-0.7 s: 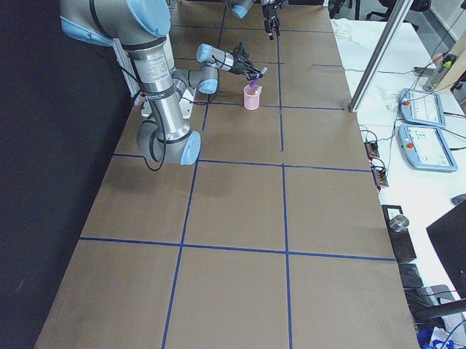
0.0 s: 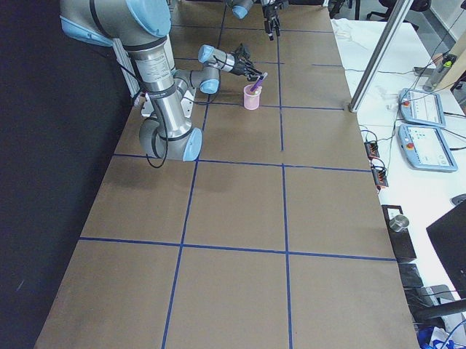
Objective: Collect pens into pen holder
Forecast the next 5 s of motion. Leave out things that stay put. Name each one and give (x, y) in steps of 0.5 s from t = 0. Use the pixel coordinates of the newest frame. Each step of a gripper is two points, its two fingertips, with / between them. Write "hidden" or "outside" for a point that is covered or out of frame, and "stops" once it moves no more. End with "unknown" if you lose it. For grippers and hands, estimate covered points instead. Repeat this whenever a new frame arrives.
purple pen: (258, 82) (255, 86) (252, 89) (249, 92) stops
robot's left gripper: (278, 38)/(272, 42) (278, 38)/(272, 42) (281, 34)/(275, 38) (282, 22)/(276, 28) (279, 5)/(275, 12) outside/(271, 0) outside outside stops
robot's right gripper: (262, 75)/(263, 78) (257, 66)/(262, 77) (261, 62)/(269, 74) (274, 85)/(282, 100) (283, 130)/(292, 146) (274, 176)/(282, 196) (266, 200)/(269, 223) (259, 221)/(257, 247) (261, 224)/(257, 251) (260, 226)/(257, 253) (258, 227)/(254, 253)

